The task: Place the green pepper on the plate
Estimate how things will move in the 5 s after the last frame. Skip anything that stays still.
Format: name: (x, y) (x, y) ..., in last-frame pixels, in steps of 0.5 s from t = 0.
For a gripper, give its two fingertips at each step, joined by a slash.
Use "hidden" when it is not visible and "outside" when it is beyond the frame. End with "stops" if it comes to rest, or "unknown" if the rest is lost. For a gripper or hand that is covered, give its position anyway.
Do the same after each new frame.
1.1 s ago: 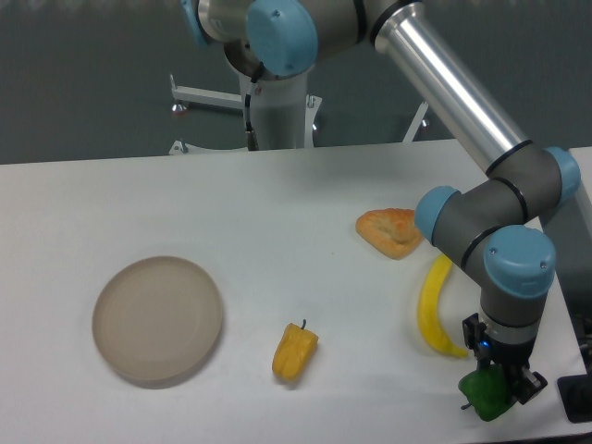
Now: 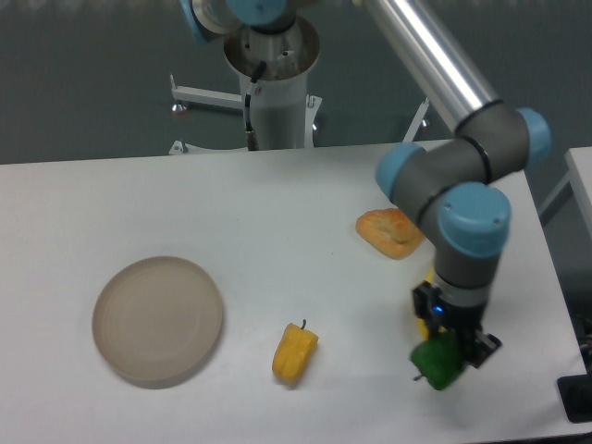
green bell pepper: (438, 361) (336, 325) (241, 312) (197, 309) (168, 309) (157, 310) (154, 309) (155, 308) (156, 307) stops
gripper: (460, 359)/(443, 344) (355, 321)/(338, 308) (253, 303)/(235, 292) (200, 305)/(184, 294) (182, 303)/(164, 293) (173, 305)/(156, 295) (169, 303)/(153, 293) (170, 303)/(153, 292) (172, 303)/(154, 292) (180, 306)/(146, 285) (197, 305)/(154, 281)

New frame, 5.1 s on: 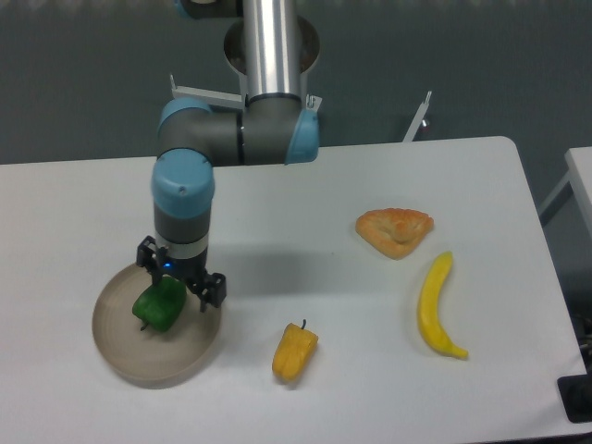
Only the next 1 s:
gripper: (202, 304)/(158, 280) (265, 307)/(216, 288) (319, 301)/(274, 279)

